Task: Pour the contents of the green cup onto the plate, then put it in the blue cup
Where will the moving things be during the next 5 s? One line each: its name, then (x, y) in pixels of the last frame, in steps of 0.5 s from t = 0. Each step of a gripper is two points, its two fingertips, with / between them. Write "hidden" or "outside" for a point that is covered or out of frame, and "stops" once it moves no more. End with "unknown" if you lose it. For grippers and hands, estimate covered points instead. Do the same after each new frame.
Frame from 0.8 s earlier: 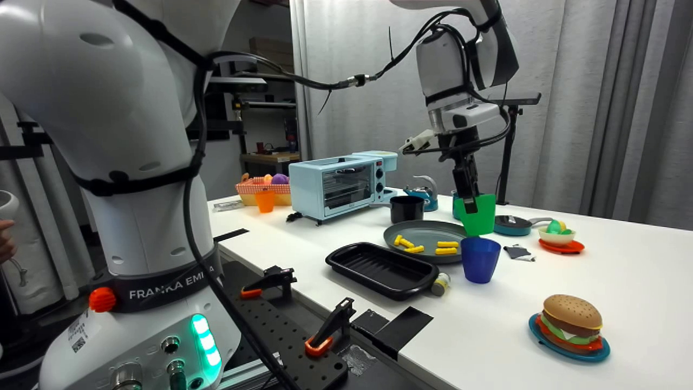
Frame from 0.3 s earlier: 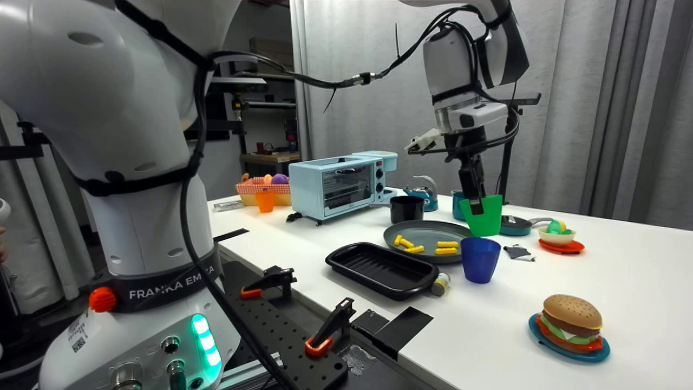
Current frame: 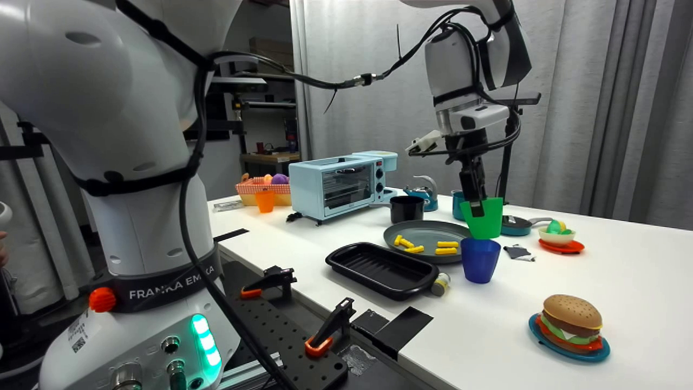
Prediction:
green cup: (482, 218) (479, 226) (479, 234) (479, 244) (480, 253) stops
gripper: (479, 216)/(482, 203) (476, 222)/(478, 209) (472, 232)/(475, 218) (474, 236)/(479, 221) (470, 232)/(476, 216) (467, 231)/(472, 215) (467, 216)/(468, 203) (455, 181)/(444, 171) (446, 154)/(424, 147) (437, 151)/(406, 145) (424, 153)/(389, 147)

